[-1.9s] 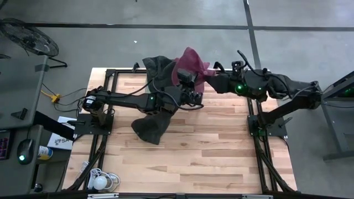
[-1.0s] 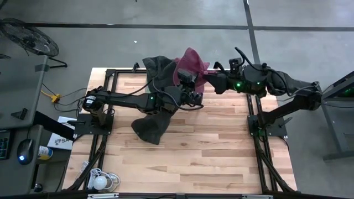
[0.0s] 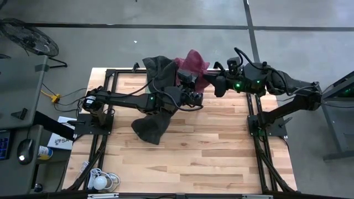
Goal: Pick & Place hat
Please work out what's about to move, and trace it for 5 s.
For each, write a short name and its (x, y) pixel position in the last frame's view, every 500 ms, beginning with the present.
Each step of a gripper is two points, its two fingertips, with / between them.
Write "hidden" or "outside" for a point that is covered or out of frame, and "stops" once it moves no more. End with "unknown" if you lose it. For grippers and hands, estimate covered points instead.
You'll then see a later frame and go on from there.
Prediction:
maroon baseball cap: (194, 71) (194, 71) (195, 72) (198, 75) (198, 72) (216, 74) (203, 75) (205, 83) (211, 89) (203, 88) (203, 86)
robot's left gripper: (198, 73)/(198, 73) (198, 72)/(198, 73) (198, 72)/(199, 73) (201, 74)/(201, 77) (193, 66)/(195, 72) (175, 57)/(179, 63) (171, 57)/(177, 63) (172, 55)/(180, 61) (189, 62)/(195, 68) (195, 68)/(203, 78) (196, 66)/(206, 76)
robot's right gripper: (203, 76)/(203, 76) (203, 76)/(203, 76) (203, 76)/(203, 76) (202, 78)/(202, 78) (204, 75)/(204, 75) (209, 66)/(209, 66) (214, 66)/(214, 66) (208, 71)/(208, 71) (210, 73)/(210, 73) (209, 72)/(209, 72) (207, 71)/(207, 71)

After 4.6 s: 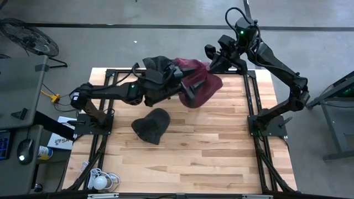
maroon baseball cap: (201, 87) (204, 86) (206, 85) (207, 87) (202, 82) (198, 77) (196, 74) (194, 71) stops
robot's left gripper: (196, 68)/(205, 79) (196, 66)/(206, 77) (198, 71)/(206, 80) (203, 78)/(203, 79) (200, 75)/(200, 75) (191, 63)/(191, 63) (192, 60)/(192, 60) (190, 61)/(190, 61) (189, 60)/(189, 60) (189, 62)/(189, 62) (187, 62)/(192, 63)
robot's right gripper: (208, 71)/(208, 71) (207, 71)/(207, 71) (208, 72)/(208, 72) (208, 71)/(208, 71) (206, 62)/(204, 60) (217, 32)/(219, 30) (225, 31)/(229, 30) (227, 31)/(231, 29) (227, 32)/(231, 30) stops

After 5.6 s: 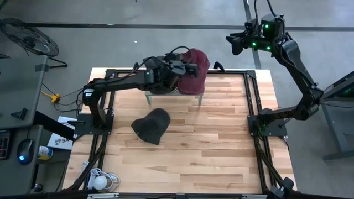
dark gray baseball cap: (152, 126) (152, 126) (152, 126) (152, 126) (152, 126) (152, 126) (152, 126) (152, 126) (154, 126) (159, 126) (162, 131)
robot's left gripper: (184, 59)/(190, 59) (176, 66)/(182, 68) (163, 95)/(167, 99) (156, 100)/(160, 105) (149, 115)/(152, 120) (135, 126)/(139, 129) (127, 123)/(132, 123) (128, 126)/(137, 127) (135, 128)/(142, 128) (144, 132)/(145, 132) (154, 137)/(154, 137)
robot's right gripper: (225, 38)/(229, 35) (222, 44)/(225, 41) (219, 57)/(221, 53) (214, 66)/(215, 62) (211, 81)/(212, 77) (215, 91)/(216, 86) (217, 100)/(219, 94) (216, 99)/(218, 94) (216, 99)/(218, 94) (216, 99)/(219, 93) (216, 102)/(219, 96)

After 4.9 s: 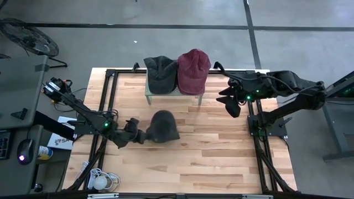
dark gray baseball cap: (162, 128) (159, 144) (163, 138) (163, 140) (162, 132) (163, 103) (169, 95) (171, 93) (172, 92) (176, 93) (194, 105)
robot's left gripper: (151, 136)/(151, 136) (157, 135)/(157, 135) (159, 136)/(159, 136) (158, 139)/(158, 139) (154, 130)/(154, 130) (158, 102)/(158, 102) (167, 88)/(167, 88) (168, 89)/(168, 89) (168, 90)/(168, 90) (169, 94)/(169, 95) (166, 107)/(161, 117)
robot's right gripper: (216, 100)/(219, 95) (217, 105)/(219, 100) (208, 119)/(210, 113) (202, 133)/(203, 126) (204, 134)/(205, 125) (188, 128)/(189, 119) (183, 111)/(188, 99) (180, 103)/(188, 87) (186, 93)/(189, 87) (190, 87)/(191, 87) (199, 94)/(199, 94)

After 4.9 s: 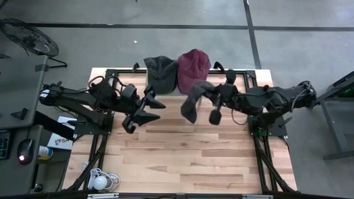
dark gray baseball cap: (195, 100) (193, 123) (194, 134) (190, 131) (185, 130) (184, 125) (181, 116) (180, 115) (180, 123) (179, 132) (179, 133)
robot's left gripper: (166, 107)/(161, 116) (177, 118)/(172, 127) (173, 121)/(173, 133) (177, 123)/(178, 140) (180, 124)/(181, 140) (181, 121)/(183, 137) (180, 115)/(184, 131) (179, 115)/(182, 121) (175, 128)/(175, 129) (167, 118)/(171, 128) (176, 118)/(179, 133)
robot's right gripper: (199, 88)/(199, 88) (198, 110)/(198, 110) (200, 118)/(200, 118) (196, 119)/(196, 119) (188, 119)/(188, 119) (180, 116)/(180, 116) (176, 115)/(176, 115) (177, 118)/(177, 117) (179, 119)/(179, 119) (180, 123)/(180, 123) (180, 123)/(180, 123)

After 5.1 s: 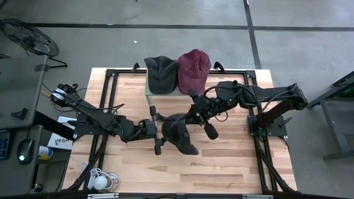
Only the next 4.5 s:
dark gray baseball cap: (179, 133) (179, 134) (179, 129) (175, 112) (169, 94) (168, 94) (168, 93) (169, 95) (172, 97) (181, 94)
robot's left gripper: (177, 120)/(179, 134) (178, 128)/(178, 129) (178, 127)/(178, 127) (170, 107)/(170, 107) (161, 91)/(161, 91) (159, 89)/(159, 89) (158, 88)/(158, 88) (159, 88)/(159, 88) (162, 90)/(165, 94) (150, 87)/(156, 95)
robot's right gripper: (180, 123)/(180, 123) (180, 123)/(180, 123) (180, 112)/(180, 110) (201, 103)/(201, 96) (195, 108)/(196, 100) (183, 111)/(185, 103) (181, 111)/(182, 103) (181, 109)/(182, 108) (182, 109)/(182, 109) (195, 105)/(195, 105)

